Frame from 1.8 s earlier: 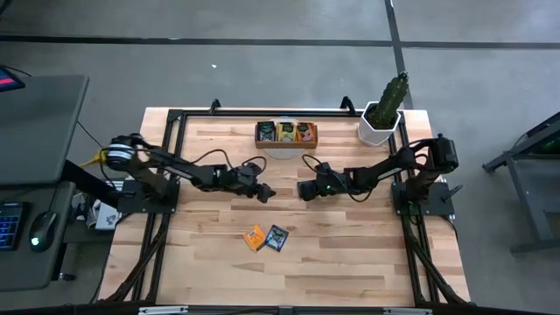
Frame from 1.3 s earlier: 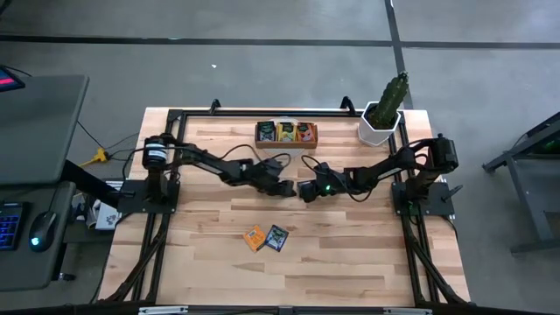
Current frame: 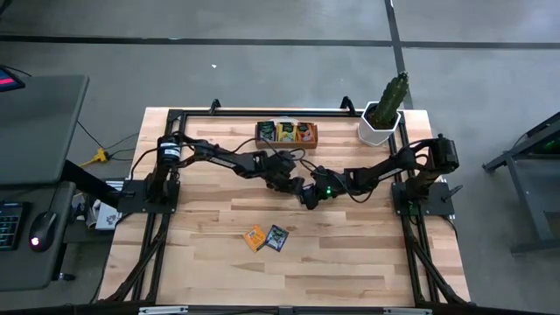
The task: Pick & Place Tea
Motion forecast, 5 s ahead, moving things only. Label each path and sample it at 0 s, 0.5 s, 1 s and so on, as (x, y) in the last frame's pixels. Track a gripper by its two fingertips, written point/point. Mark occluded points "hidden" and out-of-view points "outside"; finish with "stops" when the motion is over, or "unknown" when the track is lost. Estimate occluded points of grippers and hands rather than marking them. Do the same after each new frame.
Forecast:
robot's left gripper: (293, 199)/(303, 201) (294, 197)/(303, 199) (296, 195)/(302, 196) (295, 193)/(301, 194) (295, 192)/(297, 193) (295, 192)/(298, 193) (295, 192)/(298, 193) (295, 192)/(298, 193) (296, 192)/(296, 192) (280, 190)/(280, 190) (264, 153)/(264, 153)

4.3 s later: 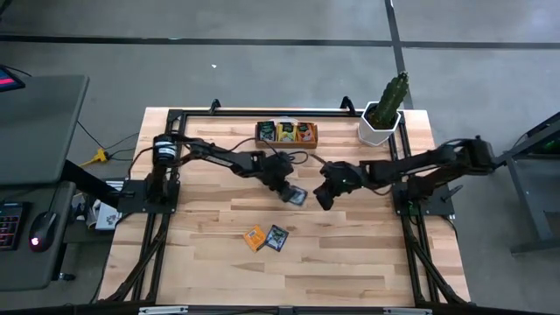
dark tea packet: (297, 196) hidden hidden hidden (267, 129) hidden hidden hidden (263, 131) stops
robot's left gripper: (292, 193)/(292, 193) (269, 170)/(269, 170) (257, 140)/(257, 140) (254, 132)/(254, 132) (261, 124)/(261, 124) (266, 127)/(266, 127) (262, 131)/(262, 131) (264, 128)/(264, 131) (267, 112)/(266, 122) (258, 110)/(258, 121) (255, 157)/(255, 168)
robot's right gripper: (313, 193)/(313, 193) (313, 190)/(313, 190) (314, 192)/(314, 192) (314, 188)/(314, 188) (314, 186)/(314, 186) (314, 185)/(314, 185) (314, 185)/(314, 185) (314, 186)/(314, 186) (315, 187)/(315, 187) (315, 199)/(315, 199) (318, 210)/(318, 210)

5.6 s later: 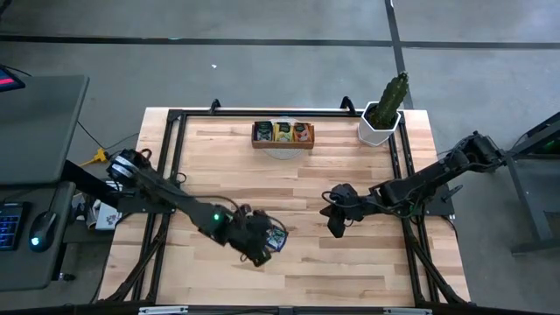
dark tea packet: (277, 238) (278, 238) (280, 238) (282, 238) (283, 240) (283, 240) (284, 240) (284, 241) (284, 242) (292, 222) (302, 197)
robot's left gripper: (269, 233)/(269, 233) (275, 245)/(275, 245) (272, 243)/(272, 243) (275, 246)/(275, 247) (275, 249)/(275, 249) (275, 249)/(275, 249) (275, 249)/(275, 249) (275, 250)/(275, 250) (275, 248)/(276, 251) (260, 226)/(264, 233) (273, 200)/(275, 209)
robot's right gripper: (320, 213)/(320, 213) (315, 214)/(315, 214) (310, 222)/(310, 222) (309, 223)/(309, 223) (306, 224)/(307, 222) (295, 233)/(298, 230) (285, 237)/(289, 233) (287, 234)/(287, 234) (288, 236)/(288, 236) (290, 230)/(290, 230) (301, 196)/(301, 196)

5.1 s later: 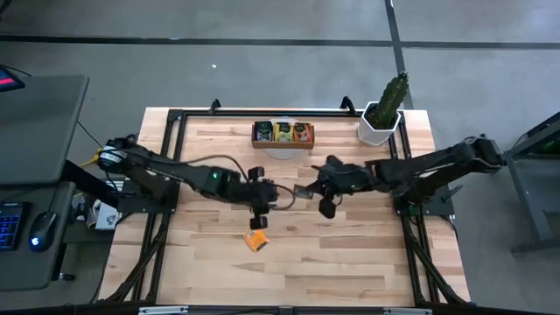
dark tea packet: (304, 192) (310, 172) (305, 162) (300, 160) (298, 156) (297, 151) (289, 141) (269, 121) (267, 123) (265, 126) (263, 129)
robot's left gripper: (276, 196)/(277, 204) (294, 160)/(293, 168) (298, 151)/(297, 159) (299, 149)/(297, 157) (298, 150)/(298, 150) (298, 147)/(298, 147) (293, 134)/(293, 134) (270, 117)/(270, 117) (263, 121)/(263, 121) (266, 125)/(266, 125) (265, 126)/(266, 128)
robot's right gripper: (305, 191)/(305, 190) (313, 170)/(313, 170) (309, 158)/(309, 158) (303, 157)/(303, 157) (301, 155)/(301, 155) (303, 148)/(304, 147) (316, 150)/(321, 140) (324, 155)/(331, 145) (324, 150)/(332, 140) stops

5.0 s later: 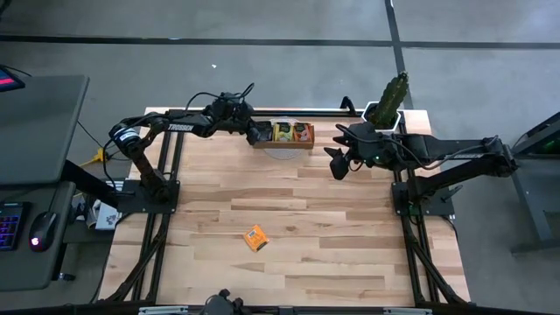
robot's left gripper: (265, 126)/(266, 128) (262, 120)/(265, 127) (247, 168)/(248, 173) (239, 211)/(239, 212) (239, 228)/(239, 228) (242, 235)/(242, 235) (241, 235)/(241, 235) (241, 235)/(241, 235) (241, 235)/(241, 235) (241, 235)/(242, 238) (249, 242)/(251, 251)
robot's right gripper: (324, 149)/(332, 140) (317, 163)/(323, 154) (289, 195)/(289, 195) (278, 217)/(278, 217) (266, 238)/(266, 238) (264, 248)/(264, 248) stops

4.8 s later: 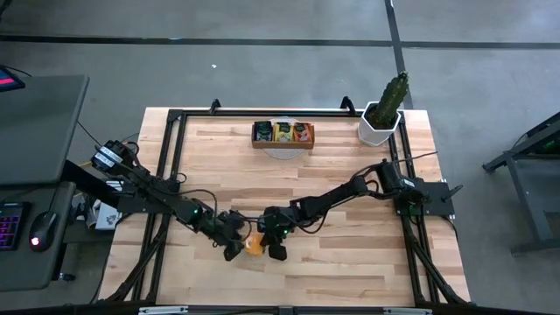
orange tea packet: (255, 243) (258, 247) (258, 249) (259, 248) (261, 248) (261, 248) (260, 249) (259, 249) (263, 246) (275, 232) (274, 207)
robot's left gripper: (241, 239)/(244, 247) (252, 250)/(254, 258) (253, 255)/(253, 263) (255, 253)/(256, 261) (258, 251)/(261, 257) (255, 248)/(260, 251) (255, 247)/(258, 249) (257, 246)/(257, 246) (256, 245)/(256, 245) (275, 233)/(275, 233) (269, 201)/(269, 201)
robot's right gripper: (263, 245)/(263, 245) (263, 243)/(263, 243) (264, 243)/(264, 243) (264, 243)/(264, 243) (264, 241)/(264, 241) (264, 243)/(264, 243) (263, 242)/(263, 242) (260, 239)/(260, 239) (265, 238)/(265, 238) (283, 211)/(283, 211) (319, 190)/(318, 190)

